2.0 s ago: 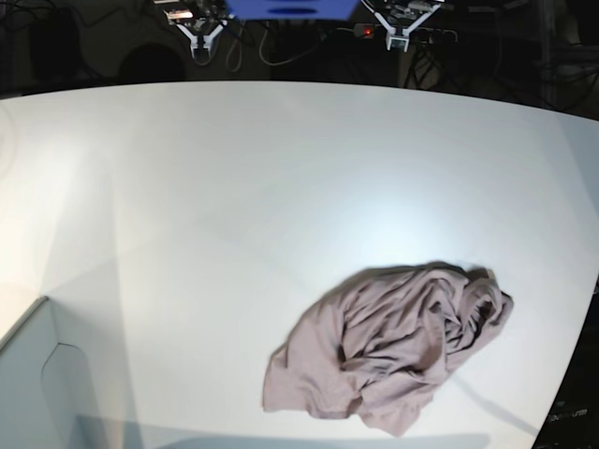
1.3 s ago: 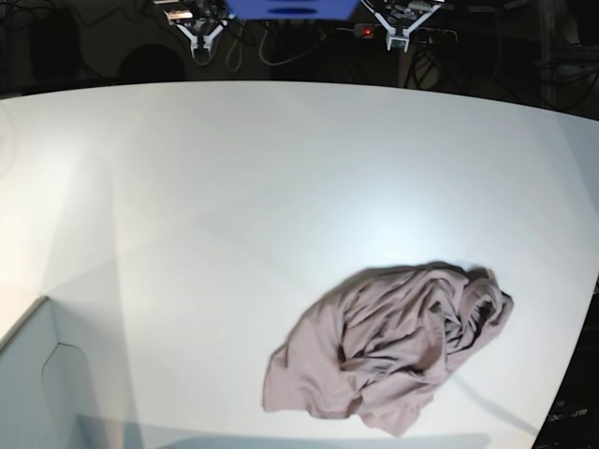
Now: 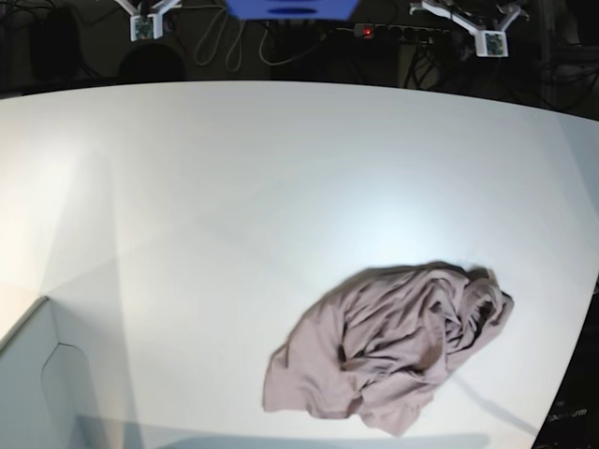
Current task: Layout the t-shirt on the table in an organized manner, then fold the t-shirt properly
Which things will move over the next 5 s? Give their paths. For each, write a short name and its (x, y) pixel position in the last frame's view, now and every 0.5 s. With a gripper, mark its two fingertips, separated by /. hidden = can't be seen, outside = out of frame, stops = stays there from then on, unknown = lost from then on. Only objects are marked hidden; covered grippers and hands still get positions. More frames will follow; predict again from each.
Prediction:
mauve t-shirt: (386, 342) (386, 342) (386, 342) (386, 342) (386, 342) (361, 332) (329, 319) (302, 284) (297, 281) stops
robot's left gripper: (461, 54)/(461, 54) (499, 166)/(483, 171) (521, 267)/(493, 287) (519, 293)/(490, 312) (488, 295)/(487, 296) (487, 322)/(487, 322) (276, 333)/(275, 333) (196, 221)/(159, 191) (367, 234)/(325, 229) (398, 228)/(359, 234) (382, 233)/(382, 233)
robot's right gripper: (173, 28)/(171, 28) (180, 111)/(178, 111) (187, 115)/(165, 116) (188, 112)/(165, 113) (189, 114)/(167, 115) (181, 119)/(160, 120) (173, 118)/(151, 119) (126, 114)/(105, 113) (127, 124)/(106, 122) (127, 130)/(106, 129) (127, 133)/(106, 132)

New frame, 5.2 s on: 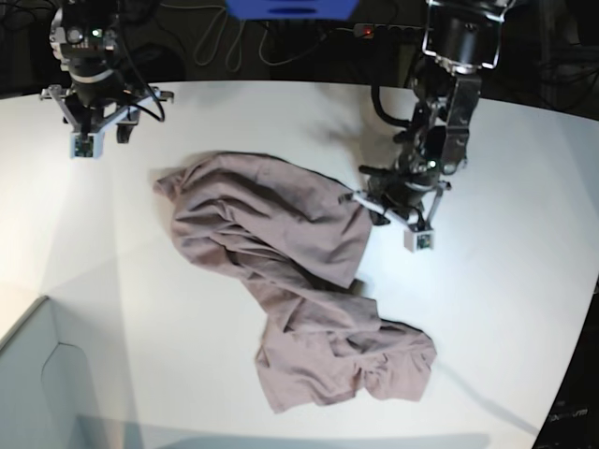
mauve t-shirt: (297, 281) (297, 281) (297, 281) (296, 281) (300, 275) (326, 250) (337, 239) (337, 239) (330, 247) (312, 266) (229, 276)
robot's left gripper: (379, 219)/(379, 219) (431, 169)/(431, 169) (438, 196)/(413, 206) (390, 214)/(351, 227) (346, 207)/(345, 208) (433, 159)/(432, 160) (449, 153)/(449, 153) (450, 152)/(449, 152) (451, 152)/(450, 152) (449, 167)/(448, 167) (339, 205)/(339, 205)
robot's right gripper: (126, 138)/(105, 136) (125, 146)/(104, 145) (138, 159)/(117, 158) (139, 157)/(118, 156) (137, 157)/(116, 155) (141, 180)/(120, 179) (242, 233)/(205, 240) (285, 232)/(253, 249) (263, 238)/(249, 246) (172, 288)/(171, 288) (52, 291)/(50, 290)

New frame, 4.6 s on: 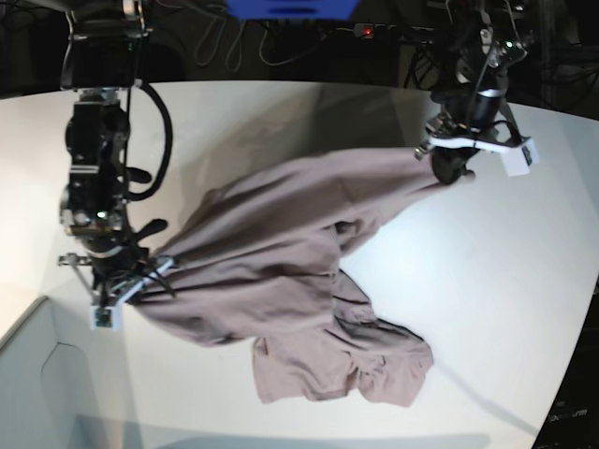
mauve t-shirt: (298, 271) (212, 277) (196, 271) (197, 268) (197, 266) (192, 254) (184, 232) (182, 225) (202, 242) (242, 283) (275, 309)
robot's left gripper: (443, 176)/(443, 176) (302, 214)/(301, 215) (252, 193)/(225, 185) (302, 227)/(272, 214) (448, 311)/(417, 318) (485, 283)/(446, 302) (418, 282)/(380, 302) (368, 270)/(332, 288) (387, 337)/(386, 337) (422, 424)/(420, 425) outside
robot's right gripper: (140, 297)/(138, 297) (47, 293)/(46, 293) (51, 276)/(29, 268) (142, 261)/(111, 258) (240, 219)/(211, 225) (213, 192)/(197, 196) (186, 145)/(181, 147) (186, 148)/(182, 150) (179, 159)/(174, 161) (141, 200)/(136, 201) (134, 232)/(130, 233)

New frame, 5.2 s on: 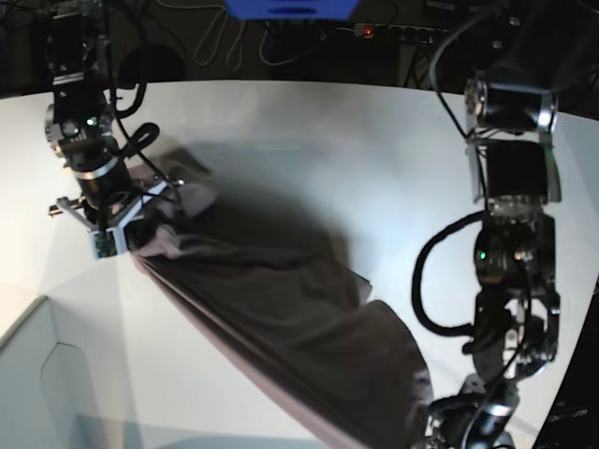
mauve t-shirt: (290, 309) (264, 287) (240, 268) (240, 268) (240, 268) (256, 276) (276, 286) (296, 294) (294, 306) (275, 289) (265, 277)
robot's left gripper: outside (419, 433)/outside (399, 322)/(375, 337) (355, 271)/(328, 280) (337, 285)/(311, 295) (349, 331)/(348, 331) (472, 397)/(471, 398) (514, 357)/(514, 358) (454, 447)/(453, 447) (406, 395)/(392, 415) (401, 320)/(380, 337)
robot's right gripper: (135, 241)/(130, 242) (131, 232)/(126, 233) (139, 227)/(134, 228) (144, 224)/(139, 224) (142, 222)/(138, 223) (134, 216)/(129, 216) (132, 281)/(127, 282) (163, 265)/(158, 266) (153, 279)/(148, 280) (142, 268)/(137, 269) (141, 268)/(137, 269)

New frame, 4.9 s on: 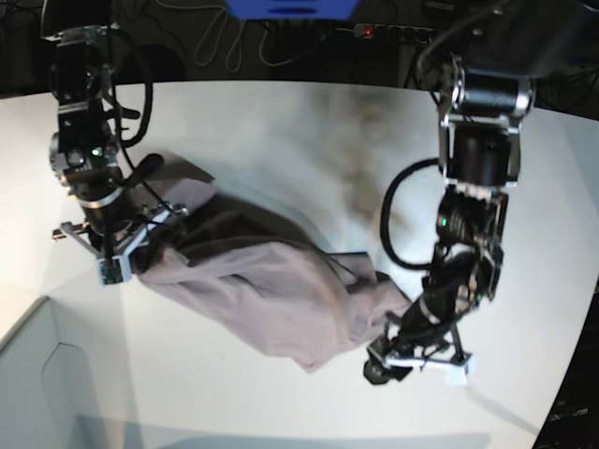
mauve t-shirt: (266, 277) (264, 277) (263, 276) (262, 275) (280, 273) (309, 269) (337, 266) (339, 266) (341, 268) (343, 261) (344, 296)
robot's left gripper: (397, 364)/(377, 383) (386, 284)/(362, 299) (380, 278)/(355, 291) (361, 290)/(361, 290) (413, 340)/(413, 340) (529, 335)/(529, 336) (559, 291)/(559, 292) (551, 283)/(551, 284) (549, 269)/(549, 269) (562, 281)/(561, 281) (558, 379)/(557, 379)
robot's right gripper: (140, 268)/(135, 269) (142, 267)/(138, 267) (142, 266)/(138, 266) (143, 257)/(139, 257) (142, 257)/(137, 257) (204, 206)/(178, 215) (250, 160)/(220, 167) (277, 159)/(249, 167) (270, 186)/(250, 192) (168, 239)/(166, 239) (129, 335)/(127, 335)

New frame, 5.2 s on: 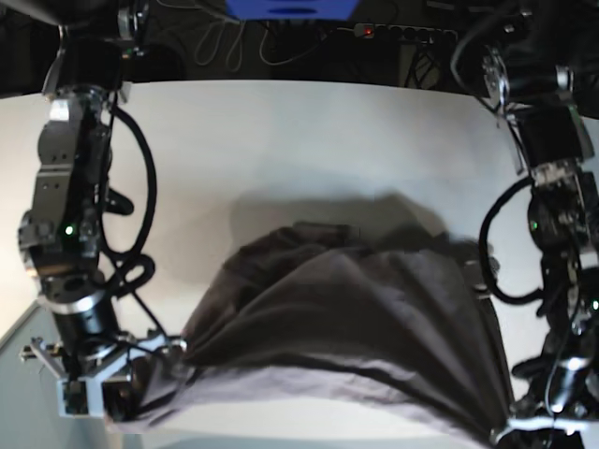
mauve t-shirt: (344, 329) (336, 347) (327, 365) (318, 384) (307, 312) (305, 256) (299, 249) (304, 222) (310, 205) stops
robot's left gripper: outside outside outside (518, 436)/(518, 437) (480, 214)/(480, 214) (515, 170)/(515, 170) (512, 135)/(512, 136) (543, 137)/(543, 137) (545, 145)/(545, 147) (582, 120)/(580, 136) (582, 163)/(578, 181)
robot's right gripper: (126, 409)/(124, 409) outside outside (126, 393)/(124, 393) (143, 217)/(141, 218) (114, 153)/(112, 154) (111, 120)/(110, 120) (128, 71)/(127, 71) (133, 57)/(132, 58) (142, 68)/(119, 70) (136, 125)/(103, 126)

